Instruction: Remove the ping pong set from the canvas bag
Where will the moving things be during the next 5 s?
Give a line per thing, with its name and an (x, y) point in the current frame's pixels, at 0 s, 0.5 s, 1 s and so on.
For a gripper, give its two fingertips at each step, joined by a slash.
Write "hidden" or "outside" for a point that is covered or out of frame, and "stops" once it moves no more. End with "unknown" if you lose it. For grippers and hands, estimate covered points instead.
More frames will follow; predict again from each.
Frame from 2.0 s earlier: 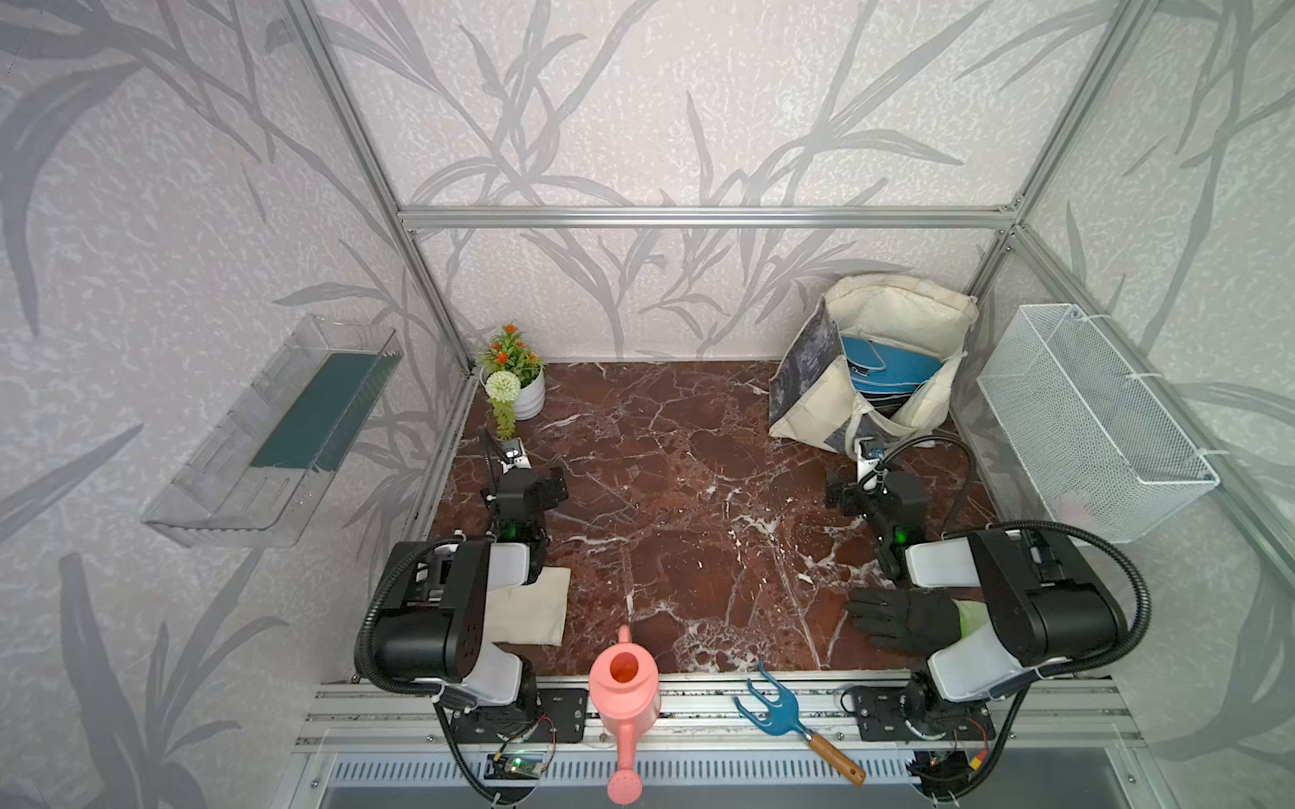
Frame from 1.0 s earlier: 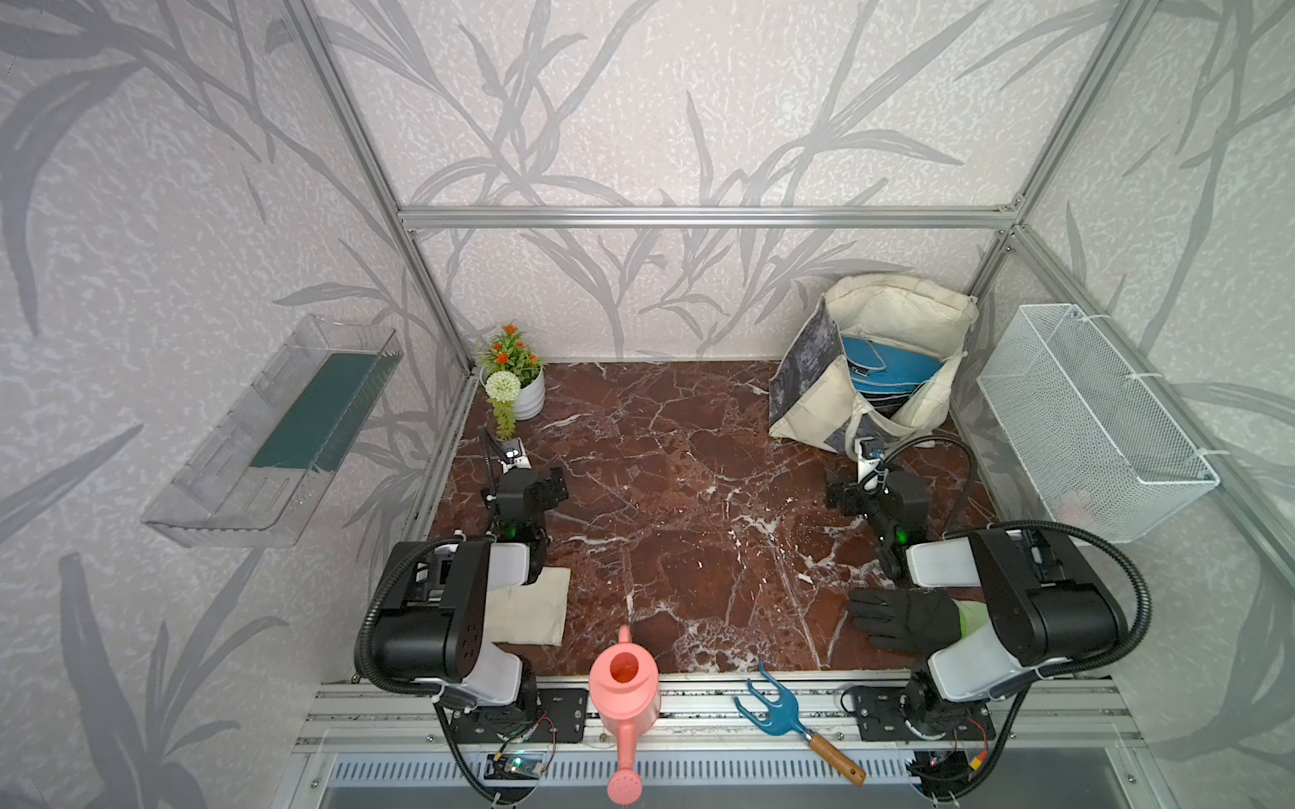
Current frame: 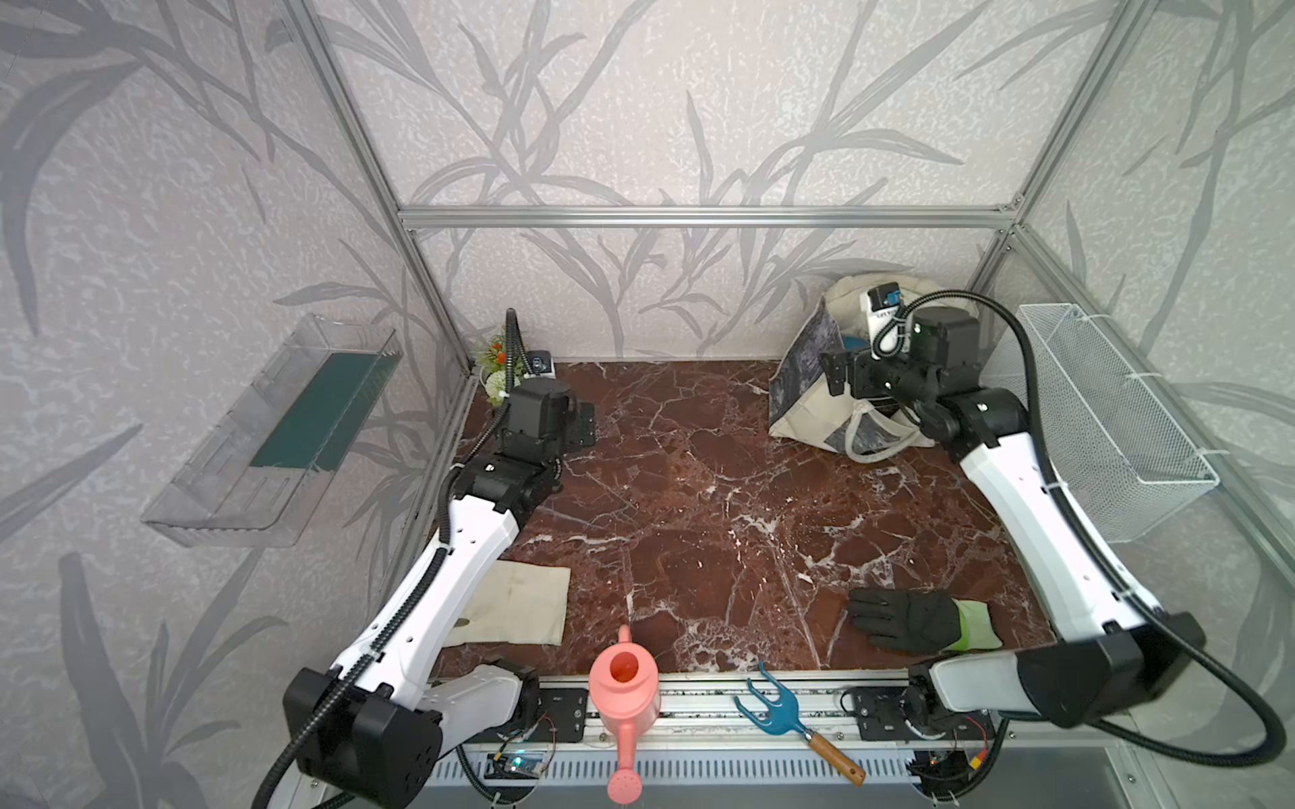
cream canvas tote bag: (870, 366) (831, 384) (792, 402) (722, 433) (694, 445) (694, 445) (697, 437) (704, 416) (703, 415) (699, 425) (698, 426)
blue paddle case: hidden hidden (779, 411) (731, 429) (706, 439) (706, 439) (706, 431) (704, 413) stops
black paddle case: hidden hidden (779, 431) (729, 456) (704, 469) (704, 469) (704, 462) (704, 443) stops
left gripper: (593, 407)/(593, 443) (602, 414)/(601, 450) (610, 422)/(608, 457) (612, 425)/(610, 459) (623, 401)/(621, 439) (652, 373)/(650, 411) (663, 362)/(661, 393) (657, 356)/(654, 373) (651, 368)/(647, 381) (644, 390)/(640, 404) (641, 393)/(637, 407)
right gripper: (822, 356)/(832, 394) (763, 370)/(777, 405) (705, 384)/(722, 415) (655, 392)/(675, 424) (707, 372)/(724, 407) (769, 367)/(777, 404) (752, 371)/(760, 402) (765, 363)/(774, 390) (761, 375)/(776, 403) (748, 397)/(772, 427) (683, 421)/(717, 451)

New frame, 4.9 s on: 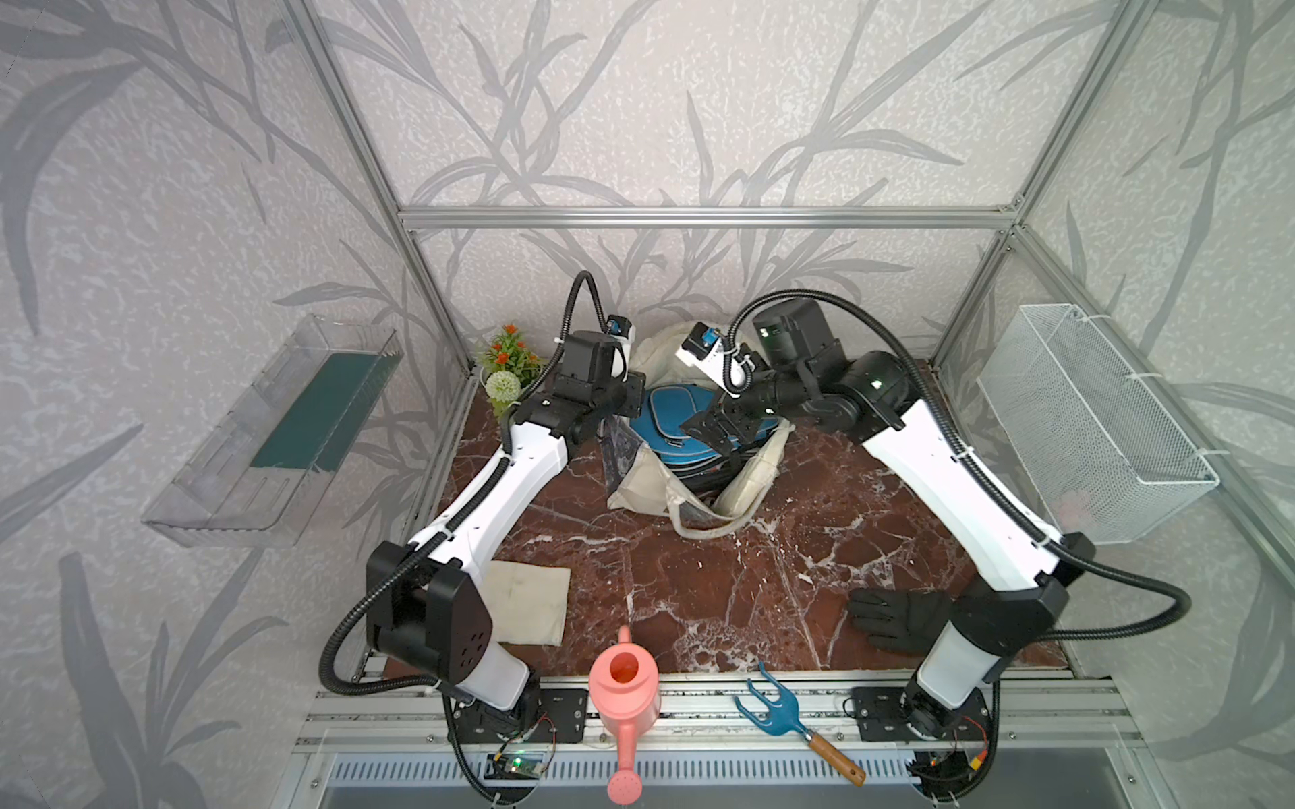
left gripper: (639, 396)/(635, 411) (647, 380)/(643, 394) (647, 384)/(643, 400) (645, 393)/(641, 409) (647, 397)/(643, 413) (653, 377)/(648, 393) (681, 338)/(670, 362) (690, 332)/(677, 357) (684, 344)/(672, 365) (688, 351)/(672, 372) (692, 358)/(672, 380)
right gripper: (684, 425)/(720, 455) (679, 408)/(704, 434) (688, 407)/(706, 430) (700, 431)/(718, 454) (703, 423)/(724, 447) (697, 398)/(716, 422) (705, 407)/(723, 430) stops

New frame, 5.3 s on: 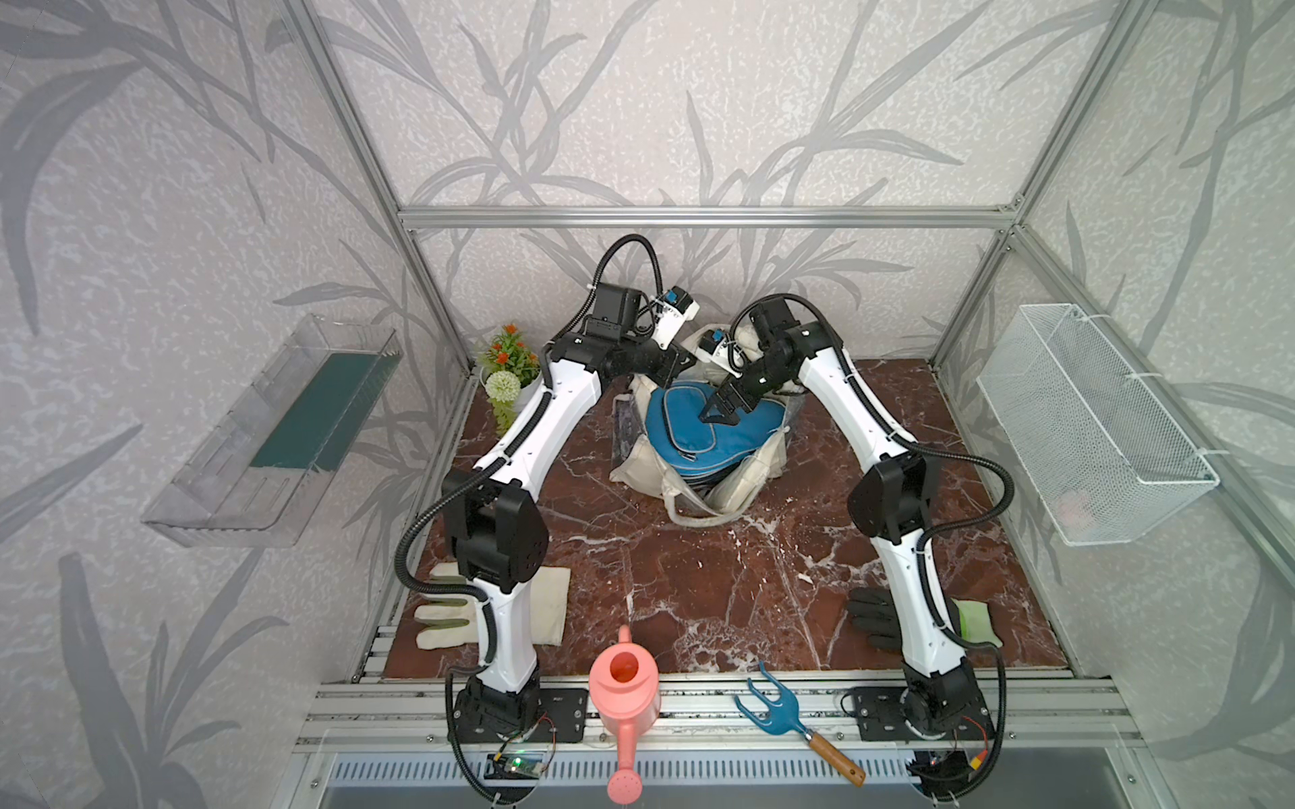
blue paddle case: (710, 427) (717, 438) (717, 439) (713, 434) (711, 431) (709, 428) (709, 414) (716, 402) (720, 394) stops
black paddle case: (708, 449) (711, 452) (712, 452) (712, 450) (711, 448) (710, 446) (712, 440) (715, 433) (718, 428) stops
left gripper: (694, 362)/(672, 384) (697, 365)/(675, 386) (693, 359)/(675, 379) (687, 351)/(674, 370) (685, 348)/(675, 365) (683, 345)/(676, 360) (681, 344)/(675, 358) (679, 342)/(672, 357) (676, 336)/(664, 355) (672, 333)/(652, 356) (672, 347)/(652, 369)
right gripper: (702, 413)/(728, 425) (715, 411)/(741, 422) (722, 407)/(747, 423) (724, 402)/(747, 424) (721, 400)/(749, 424) (719, 399)/(750, 423) (726, 388)/(758, 417) (740, 379)/(764, 413) (746, 372)/(768, 407) stops

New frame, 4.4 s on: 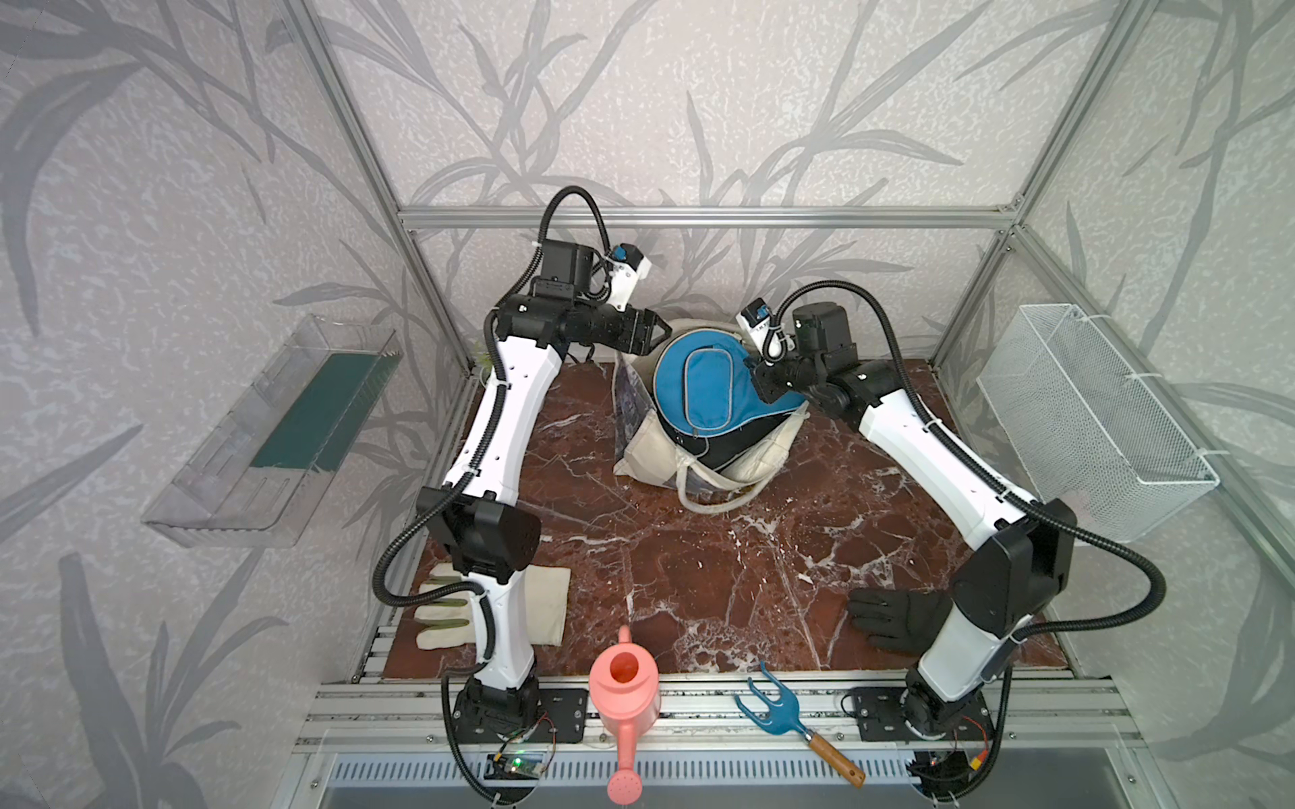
blue paddle case: (722, 384) (724, 387) (726, 390) (728, 389) (728, 387) (728, 388) (725, 388) (725, 382) (760, 353) (823, 377) (886, 436)
left gripper: (672, 330)/(652, 354) (672, 344)/(652, 366) (671, 359)/(652, 380) (672, 359)/(652, 385) (674, 356)/(652, 384) (675, 356)/(652, 384) (674, 352)/(648, 380) (665, 336)/(642, 364) (656, 339)/(643, 363) (653, 351)/(644, 371) (650, 354)/(641, 372)
right gripper: (749, 364)/(769, 400) (748, 365)/(771, 402) (743, 367)/(772, 400) (733, 372)/(773, 393) (729, 376)/(773, 392) (726, 383)/(770, 396) (730, 383)/(769, 392) (734, 374)/(768, 381) (769, 345)/(803, 360) (834, 368)/(860, 389) (898, 427)/(908, 451)

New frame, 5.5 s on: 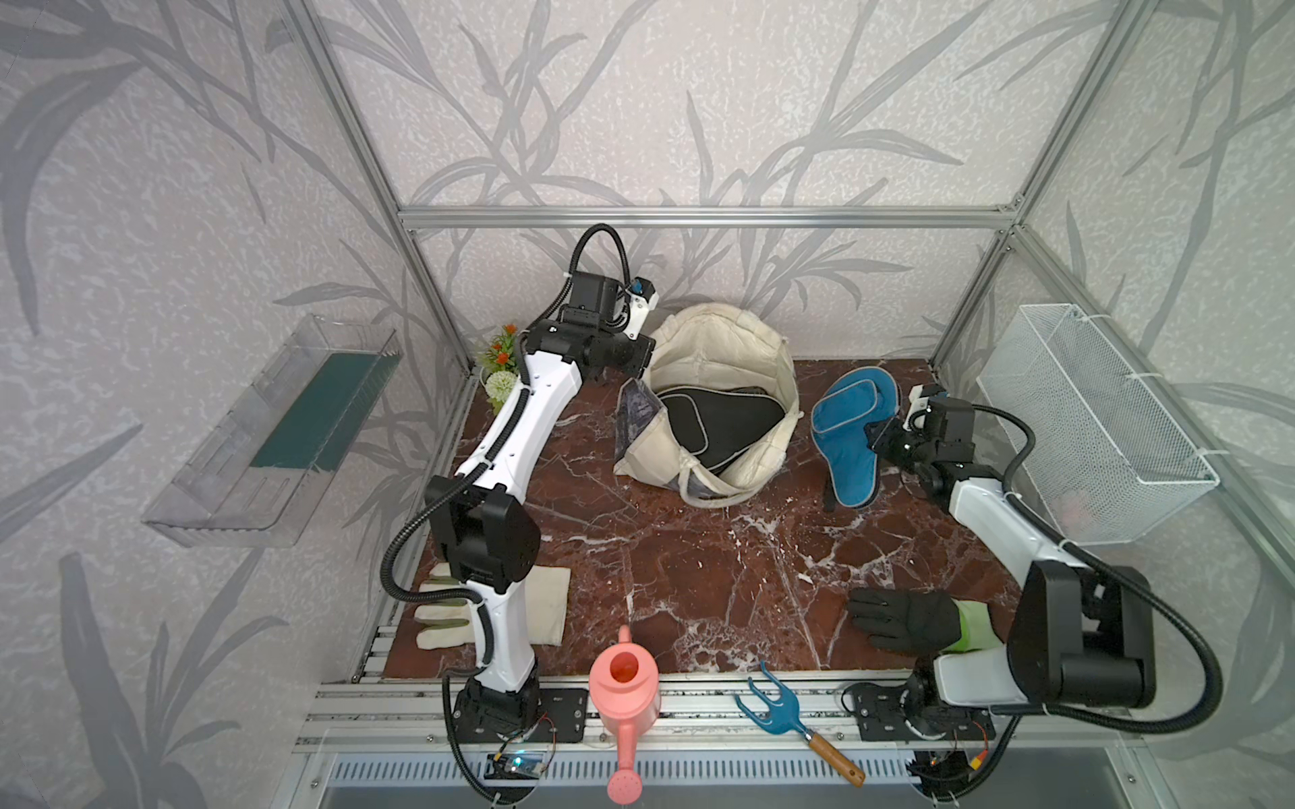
right gripper: (866, 431)/(878, 449) (866, 435)/(876, 453) (881, 423)/(891, 441) (890, 423)/(898, 446) (888, 441)/(896, 472) (825, 448)/(848, 481) (718, 415)/(759, 444) (689, 413)/(721, 426) (695, 402)/(723, 420) (699, 399)/(724, 416) (703, 395)/(725, 412)

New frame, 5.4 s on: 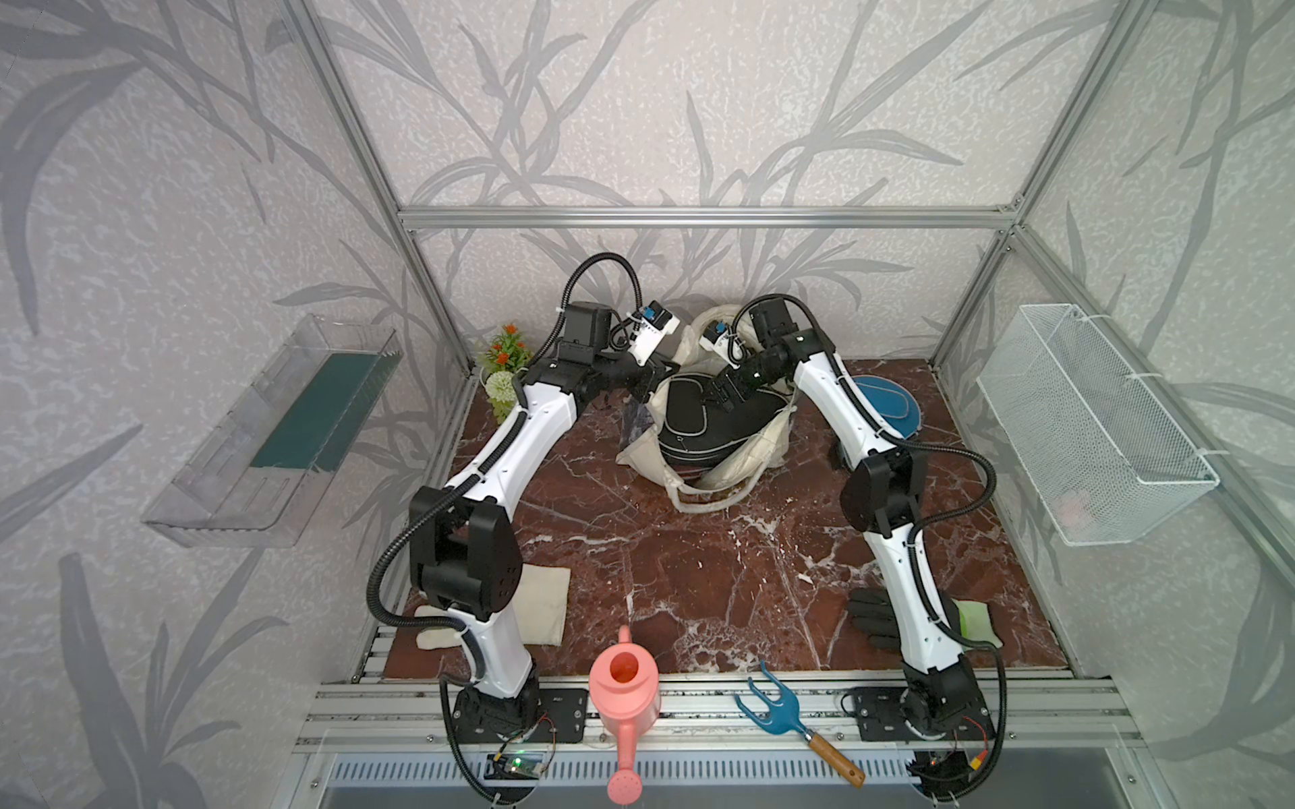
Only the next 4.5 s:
left gripper: (676, 370)/(652, 396) (678, 371)/(652, 399) (680, 372)/(652, 400) (680, 372)/(652, 400) (678, 369)/(655, 395) (676, 367)/(657, 391) (689, 375)/(669, 398) (698, 382)/(678, 404) (686, 376)/(670, 398) (682, 374)/(664, 398)
right gripper: (706, 392)/(726, 409) (724, 383)/(743, 399) (733, 388)/(752, 404) (738, 392)/(757, 407) (747, 379)/(766, 398) (755, 367)/(775, 390) (757, 356)/(782, 378) (743, 370)/(773, 386) (728, 386)/(749, 407) (726, 386)/(745, 407)

